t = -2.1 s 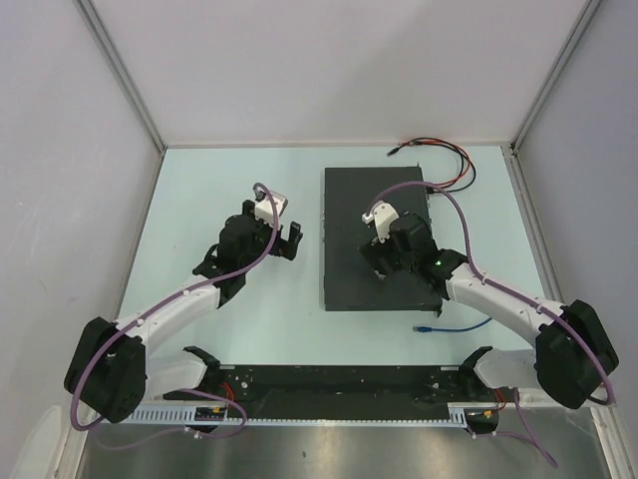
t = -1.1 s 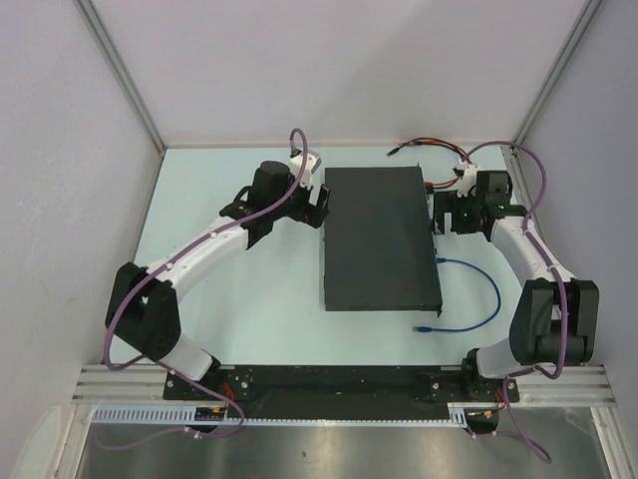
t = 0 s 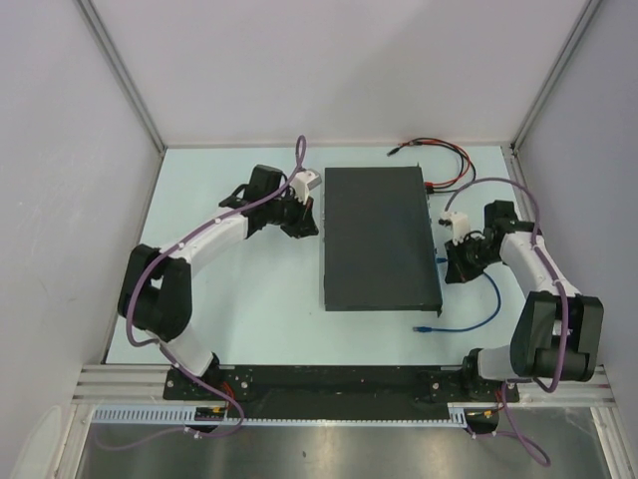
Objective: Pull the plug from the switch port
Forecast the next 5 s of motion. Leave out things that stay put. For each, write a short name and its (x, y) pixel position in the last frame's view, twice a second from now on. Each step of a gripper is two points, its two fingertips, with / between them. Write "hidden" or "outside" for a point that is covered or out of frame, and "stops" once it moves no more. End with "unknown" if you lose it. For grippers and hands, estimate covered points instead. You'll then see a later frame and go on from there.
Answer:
dark grey network switch: (380, 239) (371, 237) (358, 234) stops
blue ethernet cable: (467, 299) (460, 306) (450, 314) (449, 315) (449, 315) (444, 317) (429, 324) stops
small silver transceiver plug: (435, 250) hidden hidden (408, 257) stops
small silver transceiver plug: (431, 221) hidden hidden (413, 229) stops
robot's left gripper: (317, 231)/(317, 231) (310, 238)/(310, 238) (294, 234)/(294, 234) (305, 235)/(311, 240) (311, 249)/(316, 254) stops
robot's right gripper: (446, 281)/(446, 281) (434, 298)/(434, 298) (403, 296)/(403, 296) (421, 239)/(433, 234) (419, 257)/(426, 256) (419, 270)/(420, 270) (415, 272)/(416, 272) (407, 268)/(409, 270) (409, 267)/(411, 271) (406, 260)/(409, 266) (405, 263)/(407, 267)

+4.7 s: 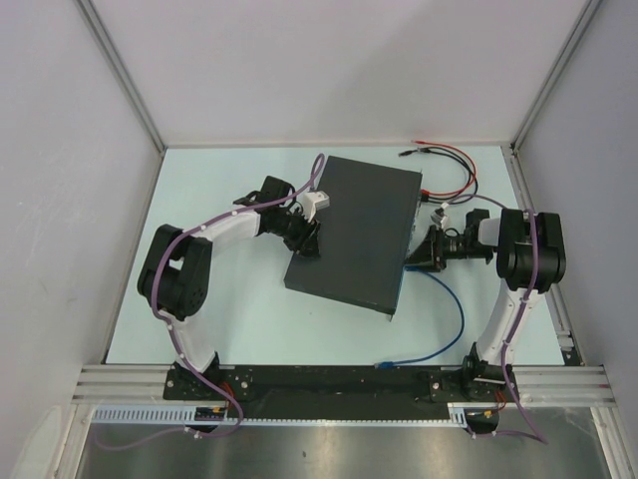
robot's left gripper: (315, 250)/(320, 256) (315, 250)/(320, 256) (315, 250)/(321, 256) (316, 250)/(321, 256) (316, 250)/(321, 256) (317, 250)/(323, 256) (317, 250)/(322, 257) (317, 249)/(322, 256) (310, 239)/(316, 245) stops
robot's right gripper: (404, 263)/(407, 267) (405, 263)/(407, 267) (406, 264)/(407, 266) (407, 264)/(407, 267) (409, 264)/(409, 265) (413, 258)/(413, 258) (425, 239)/(425, 239) (442, 210)/(454, 202) (409, 289)/(415, 277) (413, 278)/(420, 265) (413, 274)/(419, 264)

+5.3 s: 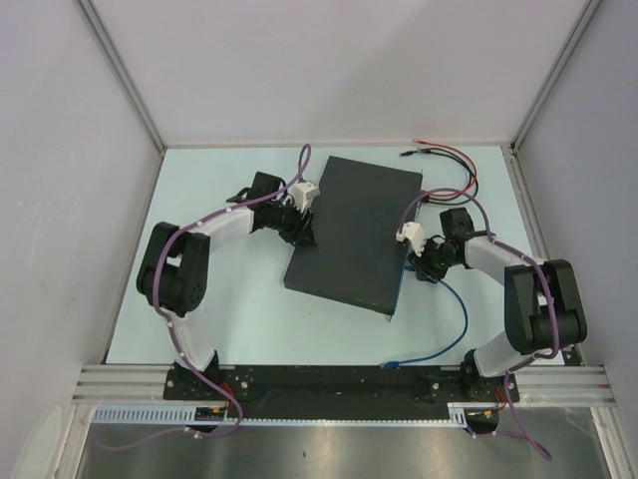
dark grey network switch: (356, 234) (356, 234) (356, 234) (356, 234) (356, 234) (351, 232) (343, 230) stops
blue ethernet cable: (436, 321) (454, 327) (473, 293) (473, 267) stops
small silver transceiver plug: hidden (408, 257) (408, 257) (408, 257) hidden hidden hidden (387, 259) stops
small silver transceiver plug: hidden (413, 229) (413, 229) (413, 229) (413, 229) (413, 229) hidden hidden (400, 232) stops
robot's left gripper: (310, 239)/(316, 244) (312, 238)/(318, 244) (312, 239)/(319, 245) (310, 238)/(317, 243) (296, 224)/(300, 227) (292, 228)/(299, 232) (289, 229)/(296, 234) (266, 215)/(282, 220) (262, 236)/(278, 239) (268, 238)/(282, 242) (268, 238)/(282, 242)
robot's right gripper: (418, 277)/(421, 272) (455, 279)/(455, 279) (482, 226)/(482, 226) (471, 223)/(488, 212) (409, 262)/(409, 262) (399, 293)/(399, 293) (379, 281)/(380, 279) (387, 238)/(399, 237) (390, 257)/(399, 258) stops

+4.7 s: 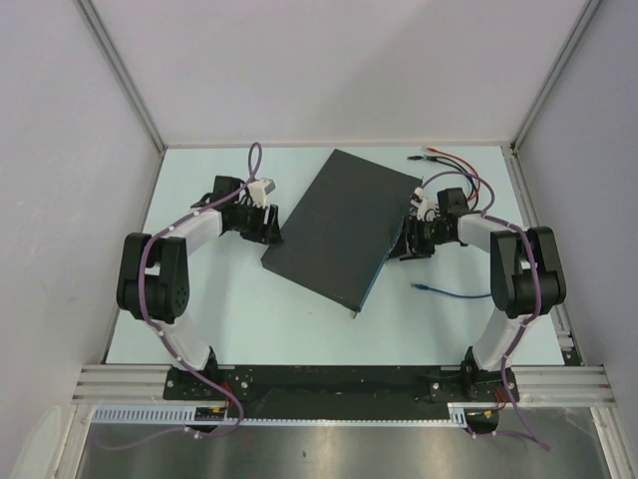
small silver transceiver plug: (387, 259) (387, 259) (387, 259) (387, 259) (387, 259) hidden hidden hidden (387, 259) (408, 263) (473, 260)
robot's right gripper: (390, 256)/(399, 257) (389, 257)/(397, 258) (388, 257)/(396, 259) (389, 259)/(397, 260) (411, 266)/(421, 266) (386, 276)/(394, 267) (388, 272)/(398, 260) (386, 271)/(392, 263) (389, 267)/(390, 265) (417, 280)/(419, 278) (473, 273)/(475, 273)

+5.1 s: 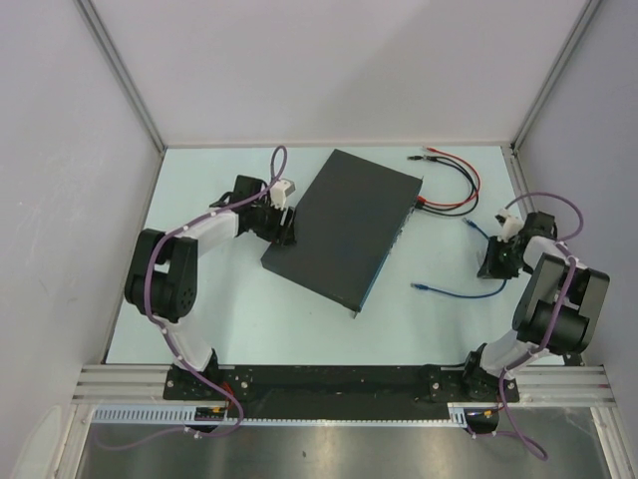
robot's left gripper: (281, 235)/(296, 241) (281, 234)/(297, 240) (291, 217)/(305, 226) (291, 231)/(305, 239) (290, 229)/(304, 239) (289, 230)/(303, 241) (289, 232)/(303, 243) (291, 233)/(305, 244) (298, 234)/(312, 245) stops
robot's right gripper: (479, 274)/(481, 274) (459, 255)/(487, 260) (411, 231)/(427, 238) (401, 229)/(413, 237) (400, 223)/(411, 231) (400, 231)/(406, 235) (400, 233)/(406, 237) (407, 236)/(413, 239) (427, 247)/(440, 249) (410, 254)/(420, 244) (409, 251)/(417, 241)

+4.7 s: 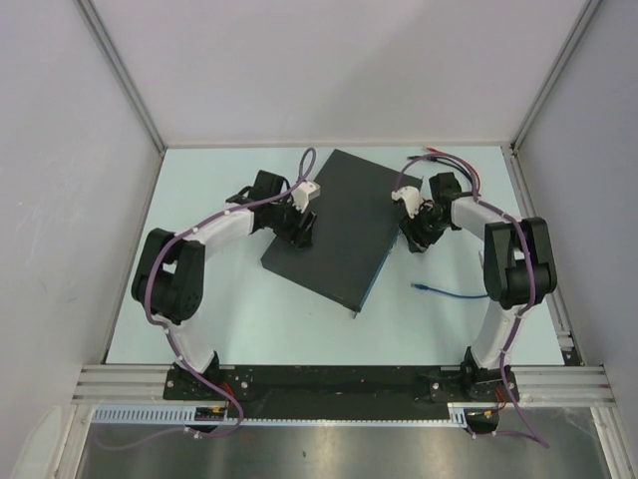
small silver transceiver plug: (400, 232) hidden hidden (411, 232) (468, 236) (485, 242) stops
robot's left gripper: (298, 233)/(312, 244) (298, 232)/(311, 244) (298, 232)/(312, 244) (300, 232)/(314, 243) (307, 230)/(321, 241) (308, 233)/(321, 244) (304, 221)/(317, 232) (302, 235)/(316, 245) (297, 239)/(311, 251) stops
robot's right gripper: (412, 250)/(421, 240) (407, 249)/(415, 239) (402, 239)/(406, 233) (410, 241)/(411, 241) (471, 250)/(472, 250) (468, 239)/(493, 241) (434, 198)/(450, 203) (414, 210)/(422, 214) (407, 219)/(414, 223) (407, 220)/(413, 224) (443, 235)/(445, 237)

